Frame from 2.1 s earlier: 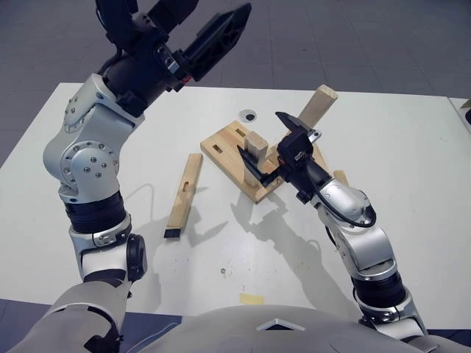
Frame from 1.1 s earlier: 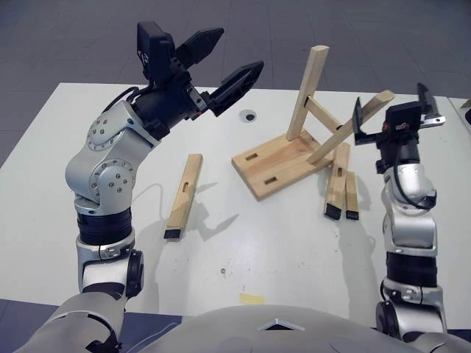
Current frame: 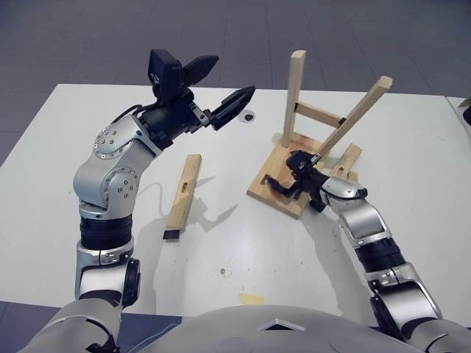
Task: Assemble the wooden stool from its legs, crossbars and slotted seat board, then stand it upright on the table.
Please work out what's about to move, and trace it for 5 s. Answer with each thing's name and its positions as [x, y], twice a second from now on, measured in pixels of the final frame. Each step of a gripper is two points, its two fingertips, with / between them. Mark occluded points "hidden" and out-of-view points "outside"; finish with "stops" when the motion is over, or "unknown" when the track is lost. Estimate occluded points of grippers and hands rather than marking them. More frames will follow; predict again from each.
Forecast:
slotted wooden seat board: [287, 175] [270, 189] [262, 195] stops
wooden stool leg: [293, 99] [243, 121] [220, 132] stops
wooden stool leg: [352, 119] [305, 119] [283, 119] stops
short wooden crossbar: [319, 115] [273, 127] [252, 132] stops
short wooden crossbar: [352, 195] [352, 195] [352, 195] [352, 195] [357, 194] [325, 96] [272, 50] [244, 64] [184, 30] [148, 89] [163, 165]
left gripper: [219, 57]/[255, 87] [193, 20]/[236, 45] [114, 1]/[162, 9] [64, 22]/[108, 9] [58, 40]/[98, 20] [142, 17]/[177, 9] [214, 5]/[244, 1] [231, 15]/[257, 10] outside [144, 146]/[153, 143] [147, 147]/[156, 144]
right gripper: [266, 177]/[303, 160] [280, 153]/[317, 137] [321, 168]/[361, 165] [342, 196]/[375, 196] [350, 201]/[370, 201] [321, 119]/[342, 112] [275, 84]/[295, 69] [251, 98]/[270, 81] [260, 95]/[287, 75] [281, 101]/[328, 72] [289, 109]/[349, 75]

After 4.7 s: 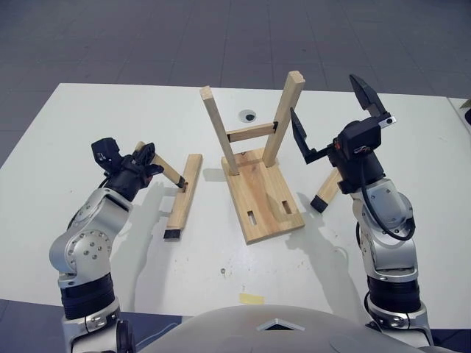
wooden stool leg: [184, 196] [182, 193] [182, 193] [184, 193] [184, 193] [184, 192] [181, 189] [178, 186] [167, 144] [151, 44] [215, 36]
short wooden crossbar: [161, 165] [164, 166] [169, 168] [174, 171] [175, 170] [175, 169] [172, 168] [169, 167] [165, 166] hidden [224, 28]
left gripper: [144, 146]/[153, 143] [150, 147]/[159, 145] [161, 161]/[171, 159] [170, 173]/[186, 174] [162, 144]/[190, 151] [153, 115]/[193, 129] [155, 139]/[187, 152] [161, 176]/[179, 186] [150, 150]/[168, 160] [130, 46]/[164, 55] [186, 41]/[216, 65]
right gripper: [291, 107]/[350, 74] [288, 109]/[347, 76] [287, 106]/[347, 73] [286, 101]/[347, 67] [283, 102]/[343, 69] [280, 103]/[338, 70] [277, 113]/[334, 85] [274, 126]/[330, 102] [284, 114]/[335, 101] [303, 58]/[343, 60] [321, 19]/[340, 35]

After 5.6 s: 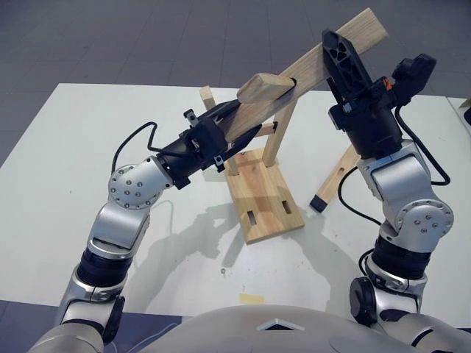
slotted wooden seat board: [262, 195] [262, 195] [262, 195] [264, 192] [270, 184] [264, 182] [256, 182] stops
wooden stool leg: [220, 132] [220, 132] [220, 132] [219, 133] [228, 125] [220, 124] [208, 125] stops
wooden stool leg: [283, 119] [283, 119] [283, 119] [279, 116] [284, 110] [276, 107] [263, 105] stops
short wooden crossbar: [252, 132] [252, 132] [252, 132] [250, 131] [257, 124] [249, 122] [238, 122] stops
wooden stool leg: [300, 79] [315, 113] [336, 163] [339, 163] [335, 162] [327, 159] [319, 156] stops
wooden stool leg: [337, 177] [337, 177] [337, 177] [337, 177] [338, 177] [339, 176] [339, 176] [341, 176] [343, 176] [354, 89] [366, 1]
short wooden crossbar: [266, 88] [284, 114] [310, 157] [306, 173] [296, 179] [288, 179] [280, 178] stops
left gripper: [240, 101]/[262, 125] [213, 96]/[242, 119] [158, 84]/[205, 104] [159, 88]/[209, 106] [178, 96]/[225, 120] [198, 102]/[242, 132] [218, 108]/[258, 143] [222, 111]/[262, 146] [225, 114]/[265, 149] [206, 57]/[240, 74] [188, 0]/[216, 0]
right gripper: [326, 30]/[340, 40] [338, 69]/[351, 77] [354, 129]/[366, 134] [349, 134]/[362, 136] [335, 138]/[351, 137] [326, 130]/[344, 127] [317, 118]/[337, 115] [322, 153]/[348, 149] [327, 188]/[358, 184] [336, 102]/[377, 93] [346, 16]/[396, 1]

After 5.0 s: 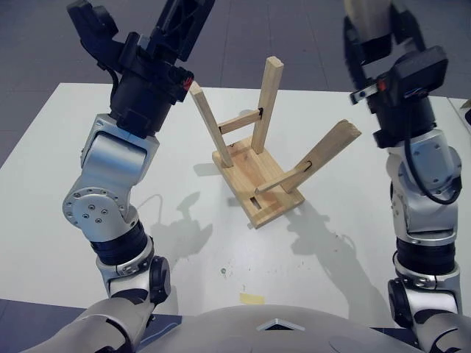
slotted wooden seat board: [258, 182] [258, 182] [258, 182] [257, 182] [256, 182] [245, 182] [237, 182] [237, 182] [240, 180] [244, 177] [246, 178]
wooden stool leg: [210, 124] [210, 124] [210, 124] [210, 124] [209, 124] [214, 115] [218, 109] [218, 109] [228, 106] [243, 101] [245, 101]
wooden stool leg: [266, 105] [266, 105] [266, 105] [265, 105] [264, 105] [274, 113] [281, 118] [281, 118] [289, 120] [301, 123] [301, 122]
short wooden crossbar: [240, 121] [240, 121] [240, 121] [239, 121] [238, 121] [244, 121] [248, 121] [248, 121] [257, 120] [270, 119] [271, 119]
wooden stool leg: [321, 157] [321, 157] [321, 157] [320, 157] [318, 157] [291, 173] [272, 183] [272, 183] [273, 182] [273, 179] [272, 178]
wooden stool leg: [366, 1] [257, 41] [244, 59] hidden hidden hidden hidden [140, 46] [157, 75] [185, 123] [192, 142]
short wooden crossbar: [283, 178] [283, 178] [283, 178] [281, 178] [280, 179] [249, 182] [228, 184] [228, 184] [230, 178] [233, 169] [233, 168]
left gripper: [188, 0]/[216, 0] [173, 0]/[210, 0] [206, 0]/[235, 0] outside outside outside outside [103, 0]/[125, 0] [127, 34]/[147, 32] [167, 90]/[184, 86] [178, 113]/[193, 110]
right gripper: [346, 16]/[396, 1] [270, 101]/[301, 77] [258, 115]/[285, 90] [287, 115]/[323, 94] [316, 115]/[361, 98] [300, 153]/[335, 121] [278, 186]/[300, 141] [269, 193]/[282, 155] [264, 186]/[276, 159] [264, 174]/[278, 155] [263, 170]/[277, 152]

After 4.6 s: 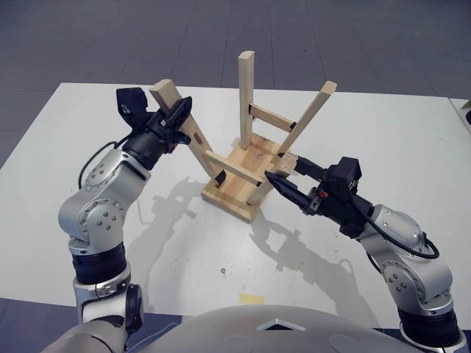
slotted wooden seat board: [244, 176] [245, 178] [244, 177] [242, 177] [256, 190] [278, 211] [279, 211] [279, 209] [279, 208] [273, 210] [257, 217]
wooden stool leg: [246, 100] [244, 101] [240, 102] [236, 102] [260, 114] [300, 134] [301, 133] [301, 132] [301, 131] [286, 134] [247, 143]
wooden stool leg: [303, 124] [301, 122] [298, 121] [295, 119] [316, 143] [354, 179] [358, 175] [355, 176] [353, 177] [344, 176] [323, 173]
short wooden crossbar: [272, 118] [271, 119] [267, 118] [263, 117] [286, 134] [325, 161] [326, 161] [325, 160] [324, 158] [318, 166] [305, 187]
wooden stool leg: [273, 179] [272, 178] [270, 177] [269, 175] [280, 199] [297, 235] [296, 232] [291, 230] [287, 228] [287, 230] [293, 238]
wooden stool leg: [191, 133] [192, 143] [194, 147] [195, 150] [210, 158] [232, 171] [233, 171] [231, 169] [229, 168] [220, 175] [199, 194]
short wooden crossbar: [233, 168] [233, 168] [231, 169] [230, 168] [242, 182] [261, 205] [261, 205] [259, 204] [256, 202] [246, 198] [223, 193]
left gripper: [175, 101]/[191, 97] [179, 114]/[195, 112] [184, 122]/[200, 121] [186, 125]/[202, 124] [207, 132]/[220, 135] [238, 143]/[248, 152] [236, 134]/[250, 144] [231, 111]/[254, 126] [225, 88]/[258, 108] [194, 75]/[234, 93] [124, 76]/[166, 80]
right gripper: [264, 171]/[279, 154] [263, 170]/[277, 152] [262, 169]/[276, 151] [264, 156]/[280, 138] [280, 118]/[297, 101] [273, 126]/[288, 107] [250, 165]/[267, 139] [280, 119]/[294, 101] [309, 73]/[320, 63] [322, 68]/[334, 61] [309, 123]/[329, 111]

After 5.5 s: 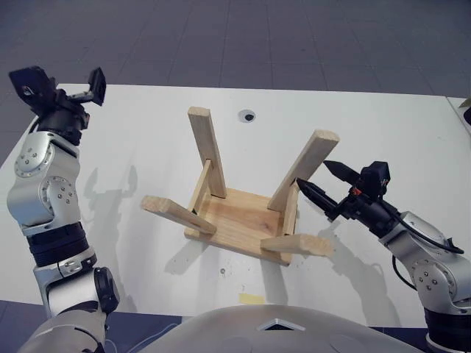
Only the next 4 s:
slotted wooden seat board: [241, 224] [241, 223] [243, 221] [245, 217] [248, 212] [248, 216] [248, 215] [253, 199] [256, 191]
wooden stool leg: [209, 152] [212, 149] [214, 149] [210, 149] [205, 149] [214, 149] [229, 152] [241, 153] [245, 154]
wooden stool leg: [302, 171] [304, 171] [305, 168] [301, 160] [297, 151] [306, 160] [306, 168] [306, 176] [306, 180]
short wooden crossbar: [291, 209] [291, 207] [294, 205] [294, 195] [295, 185] [298, 195] [310, 173] [316, 165] [318, 165]
wooden stool leg: [298, 245] [295, 243] [300, 240] [306, 227] [312, 215] [311, 228] [316, 172] [321, 154] [322, 152]
wooden stool leg: [177, 214] [178, 209] [183, 208] [189, 210] [195, 211] [192, 210] [210, 148] [234, 125] [243, 121]
short wooden crossbar: [200, 187] [202, 183] [205, 183] [206, 182] [207, 182] [210, 182] [223, 152] [241, 137] [249, 132]
left gripper: [54, 78]/[99, 68] [128, 156]/[157, 178] [193, 197]/[199, 236] [199, 203]/[208, 243] [205, 210]/[217, 251] [210, 220]/[220, 233] [213, 173]/[223, 176] [166, 134]/[189, 145] [179, 138]/[196, 166]
right gripper: [297, 179]/[323, 161] [301, 222]/[323, 197] [270, 247]/[289, 214] [274, 249]/[291, 213] [278, 250]/[293, 213] [276, 246]/[286, 229] [281, 202]/[294, 194] [304, 198]/[318, 185] [298, 210]/[316, 185]

